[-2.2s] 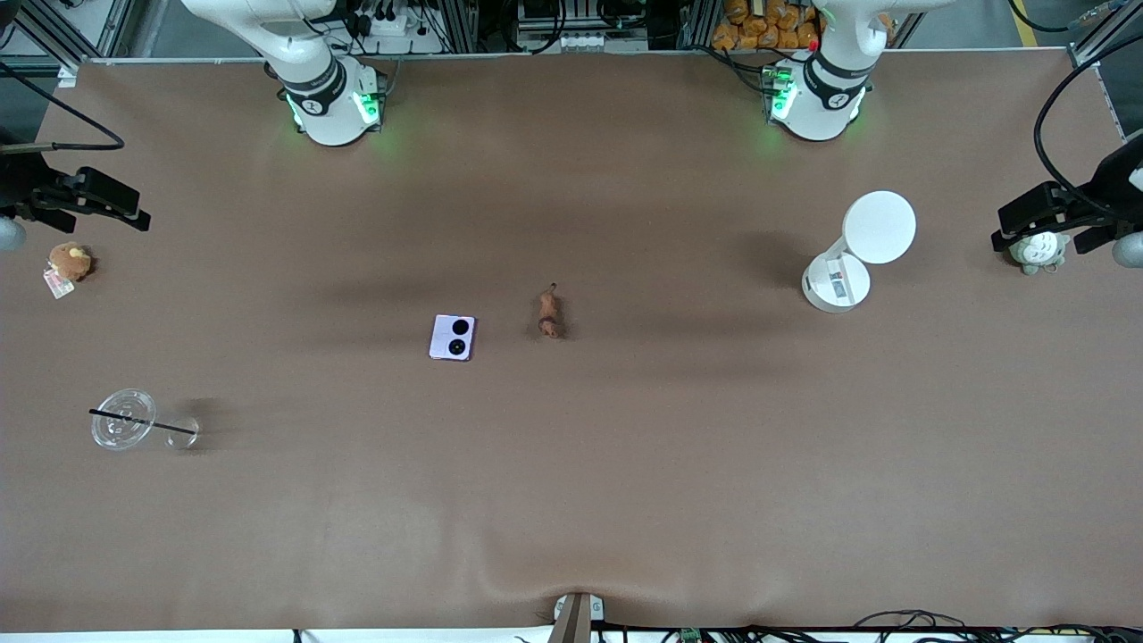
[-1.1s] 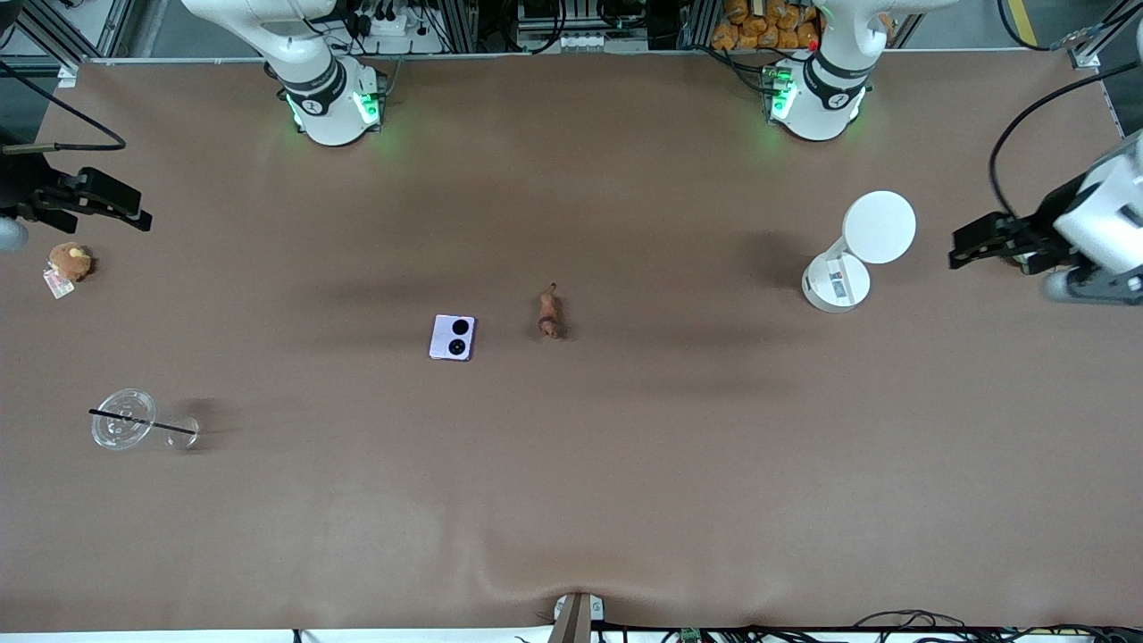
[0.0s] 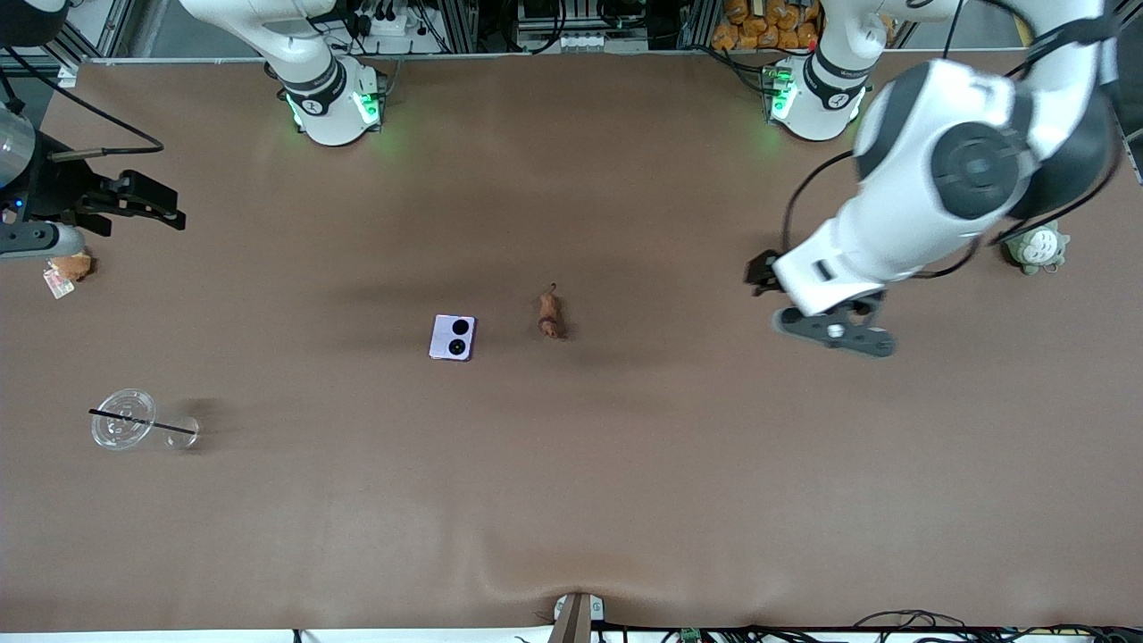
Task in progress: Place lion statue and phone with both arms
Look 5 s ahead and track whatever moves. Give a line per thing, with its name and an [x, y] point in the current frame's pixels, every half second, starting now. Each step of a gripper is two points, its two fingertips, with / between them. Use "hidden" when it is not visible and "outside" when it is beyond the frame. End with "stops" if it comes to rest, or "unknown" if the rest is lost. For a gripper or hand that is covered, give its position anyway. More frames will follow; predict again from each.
brown lion statue: [550, 313] [550, 313] [550, 313] hidden hidden hidden hidden hidden hidden [705, 263] [736, 271]
robot's left gripper: [757, 295]/[820, 312] [651, 324]/[709, 340] [579, 330]/[635, 337] [533, 324]/[584, 326] [525, 318]/[573, 320] [518, 311]/[564, 315] [531, 311]/[556, 312] [549, 304]/[564, 304] [605, 281]/[621, 281] [665, 262]/[681, 262] [724, 270]/[740, 271]
robot's right gripper: [114, 230]/[181, 223] [103, 237]/[169, 229] [108, 238]/[174, 229] [116, 240]/[182, 231] [153, 250]/[218, 239] [244, 266]/[309, 264] [295, 283]/[354, 281] [338, 289]/[395, 284] [367, 304]/[421, 300] [405, 323]/[454, 322] [424, 318]/[470, 320]

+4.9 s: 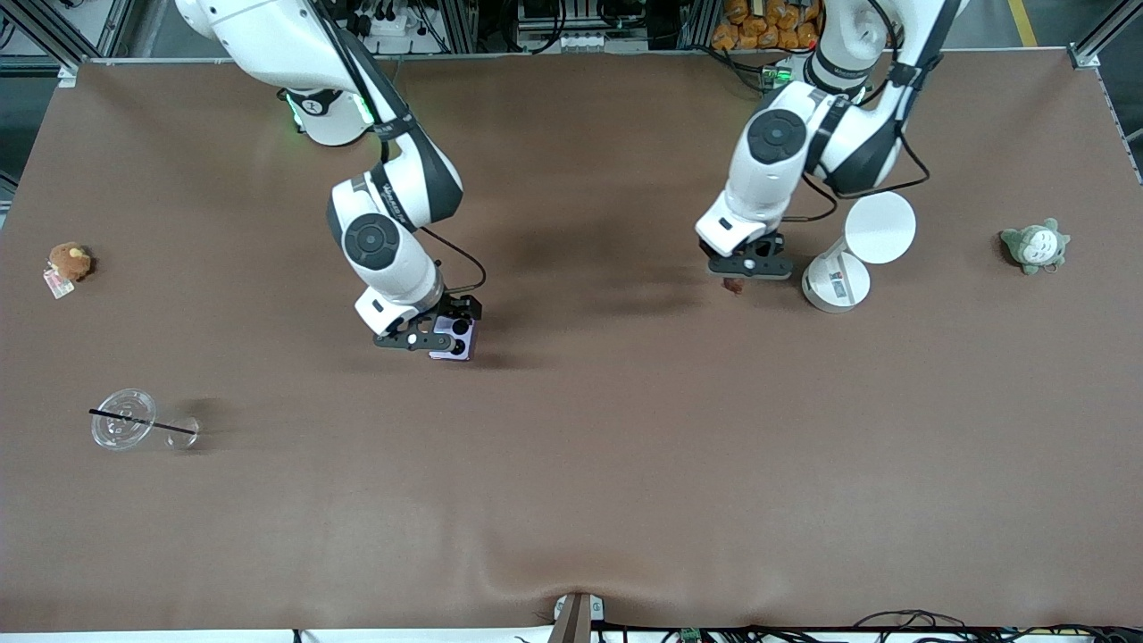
lavender flip phone: [452, 338] [452, 338] [443, 343] [433, 349] [424, 355] [414, 361] [346, 390] [262, 428] [246, 448] stops
robot's left gripper: [719, 269]/[735, 269] [736, 274]/[752, 275] [729, 286]/[743, 287] [727, 286]/[745, 287] [715, 282]/[760, 285] [716, 282]/[760, 285] [719, 280]/[764, 283] [719, 280]/[764, 283] [725, 275]/[770, 277] [759, 274]/[816, 274] [778, 283]/[835, 279]
robot's right gripper: [421, 318]/[468, 319] [426, 328]/[471, 330] [425, 332]/[468, 340] [429, 336]/[472, 343] [433, 337]/[471, 343] [407, 356]/[445, 362] [325, 389]/[368, 393] [241, 430]/[288, 431] [226, 450]/[272, 451] stops

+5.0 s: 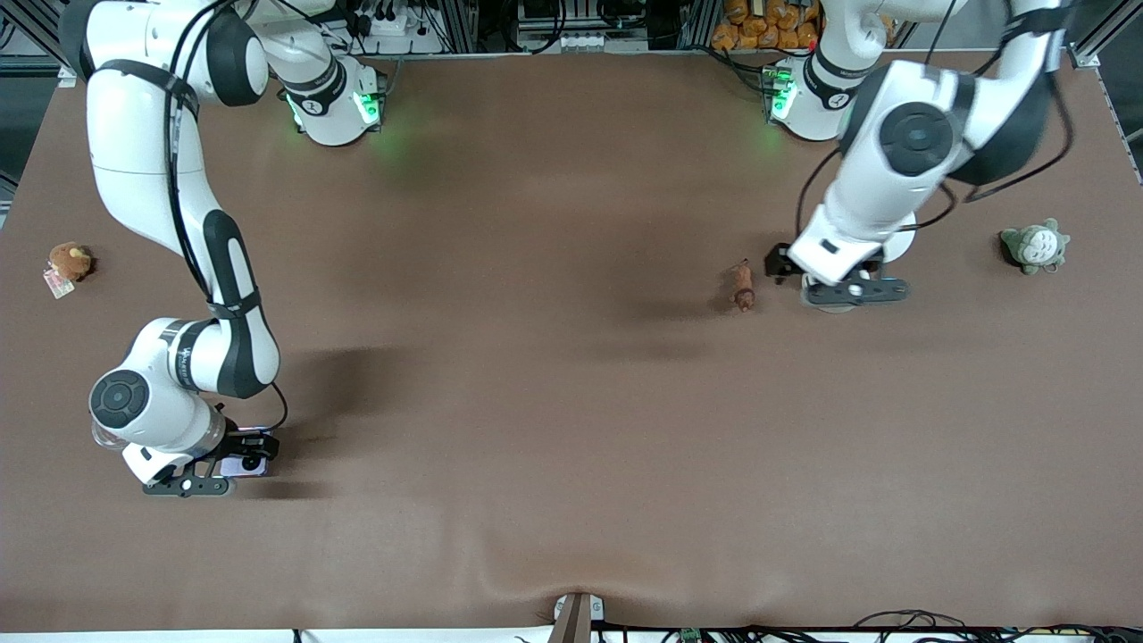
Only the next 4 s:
robot's left gripper: [778, 283]/[835, 279] [858, 303]/[915, 289] [934, 317]/[991, 298] [952, 308]/[1015, 288] [984, 256]/[1053, 240] [1022, 247]/[1088, 230] [1016, 231]/[1083, 216] [1008, 230]/[1075, 216] [1003, 226]/[1077, 221]
robot's right gripper: [225, 454]/[268, 454] [222, 454]/[264, 454] [217, 460]/[266, 459] [209, 458]/[260, 455] [189, 428]/[241, 425] [133, 372]/[188, 369] [81, 305]/[138, 301] [78, 263]/[143, 261] [76, 227]/[144, 228]

